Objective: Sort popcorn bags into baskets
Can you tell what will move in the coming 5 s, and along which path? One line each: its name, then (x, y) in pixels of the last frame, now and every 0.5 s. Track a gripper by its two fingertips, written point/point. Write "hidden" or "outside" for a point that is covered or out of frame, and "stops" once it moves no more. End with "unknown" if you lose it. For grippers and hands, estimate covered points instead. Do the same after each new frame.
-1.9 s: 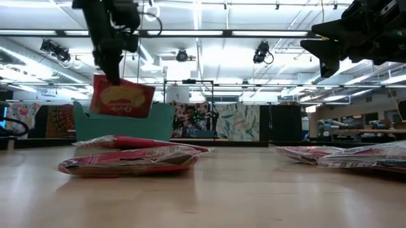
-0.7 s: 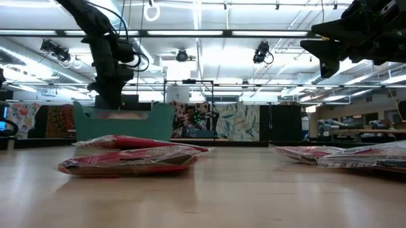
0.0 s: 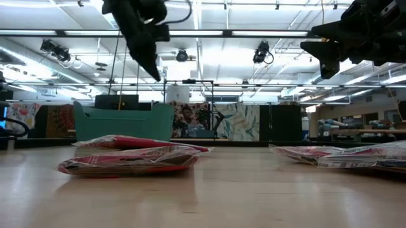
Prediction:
red popcorn bag: (141, 144) (141, 144) (141, 144) (144, 144) (146, 138) (149, 101) (154, 65) (146, 78) (138, 91) (133, 101) (139, 98)
robot's left gripper: (159, 81)/(159, 80) (144, 83)/(141, 78) (113, 110)/(92, 116) (122, 132)/(95, 156) (114, 145)/(113, 146) (128, 69)/(128, 69) (140, 42)/(140, 42) (143, 54)/(143, 54) (133, 77)/(133, 77) (114, 94)/(115, 94) (128, 84)/(128, 84)

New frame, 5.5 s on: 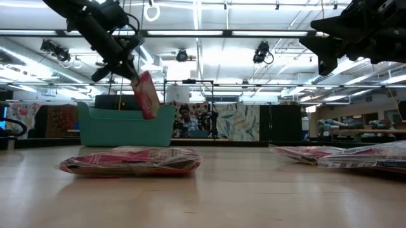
red popcorn bag: (146, 96) (129, 112) (131, 125) (132, 127) (132, 127) (132, 127) hidden hidden hidden hidden hidden
red popcorn bag: (131, 162) (131, 162) (131, 162) (131, 162) (131, 162) (131, 162) (130, 162) (129, 156) (139, 108) (133, 89) (122, 80)
robot's left gripper: (140, 82)/(140, 82) (109, 99)/(111, 99) (133, 84)/(137, 82) (138, 75)/(137, 69) (149, 104)/(139, 102) (165, 117)/(148, 123) (209, 139)/(194, 165) (185, 168)/(176, 178) (187, 101)/(187, 101) (153, 26)/(153, 26) (131, 45)/(131, 45)

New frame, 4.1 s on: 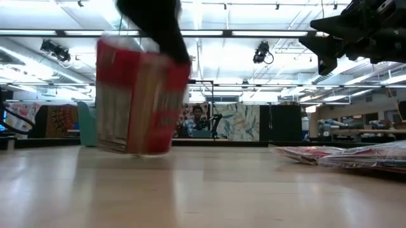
red popcorn bag: (141, 96) (131, 87) (120, 79) (117, 85) (126, 106) (132, 111) (130, 116) stops
robot's left gripper: (188, 68)/(188, 68) (144, 30)/(144, 30) (129, 49)/(129, 49) (129, 65)/(129, 65) (143, 90)/(143, 90) (155, 96)/(157, 96) (181, 66)/(186, 62) (178, 54)/(180, 50) (172, 59)/(173, 55) stops
robot's right gripper: (309, 25)/(299, 39) (310, 24)/(299, 39) (310, 24)/(299, 39) (311, 23)/(300, 38) (311, 23)/(300, 38) (311, 23)/(300, 38) (305, 59)/(296, 69) (307, 82)/(298, 91) (358, 95)/(337, 103) outside outside

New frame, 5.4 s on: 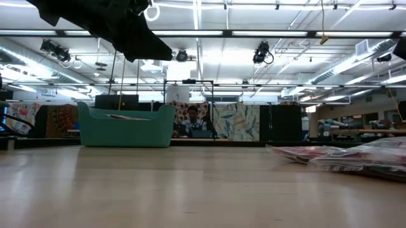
red popcorn bag: (372, 159) (335, 108) (299, 57) (249, 31) (208, 35) (197, 43) (196, 50) (193, 45) (189, 39) (184, 49) (170, 67)
robot's left gripper: (173, 58)/(174, 54) (172, 52)/(170, 46) (185, 50)/(179, 44) (174, 53)/(172, 50) (144, 49)/(142, 47) (147, 44)/(144, 40) (147, 40)/(137, 30) (166, 51)/(162, 45) (174, 36)/(173, 35) (173, 54)/(173, 53) (163, 51)/(163, 50)
robot's right gripper: outside outside (338, 6)/(337, 6) outside outside (205, 16)/(205, 16) (204, 23)/(204, 23) (200, 10)/(199, 10) (197, 5)/(197, 5) outside/(221, 9) (257, 1)/(253, 12)

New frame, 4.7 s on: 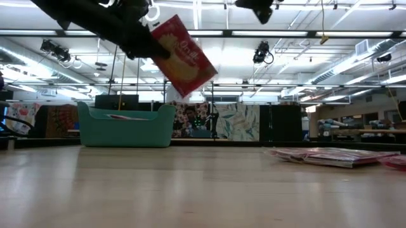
red popcorn bag: (181, 56) (163, 74) (144, 93) (137, 105) (131, 113) (128, 116) stops
red popcorn bag: (331, 156) (331, 156) (331, 156) (331, 156) (331, 156) (331, 156) (331, 156) (331, 156) (322, 155) (299, 135) (241, 100)
robot's left gripper: (171, 58)/(171, 57) (154, 64)/(155, 64) (134, 90)/(136, 89) (124, 93)/(133, 90) (127, 86)/(136, 83) (148, 64)/(145, 53) (148, 55)/(145, 43) (149, 55)/(146, 44) (148, 54)/(144, 42) (145, 51)/(139, 40) (153, 24)/(152, 13)
robot's right gripper: outside/(237, 4) outside/(257, 9) outside outside outside (298, 56)/(288, 67) (369, 128)/(347, 123) (384, 165)/(345, 145) (364, 162)/(352, 156) (342, 137)/(342, 137) (250, 74)/(250, 74)

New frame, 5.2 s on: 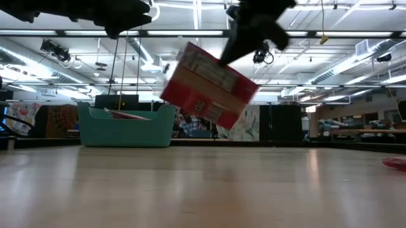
red popcorn bag: (209, 85) (202, 151) (202, 151) (202, 151) (198, 147) (179, 129) (161, 110) (141, 81) (139, 61) (147, 66) (152, 81)
robot's left gripper: (152, 19)/(152, 9) (134, 21)/(131, 13) (123, 41)/(117, 32) (123, 43)/(117, 34) (121, 43)/(113, 33) (120, 42)/(111, 31) (110, 14)/(100, 1) outside outside outside outside
robot's right gripper: (221, 66)/(221, 66) (194, 55)/(194, 55) (197, 116)/(195, 114) (179, 141)/(179, 128) (200, 155)/(196, 141) (201, 156)/(201, 156) (169, 107)/(169, 107) (139, 61)/(139, 61) (142, 45)/(142, 45) (157, 64)/(157, 64) (161, 77)/(161, 77)

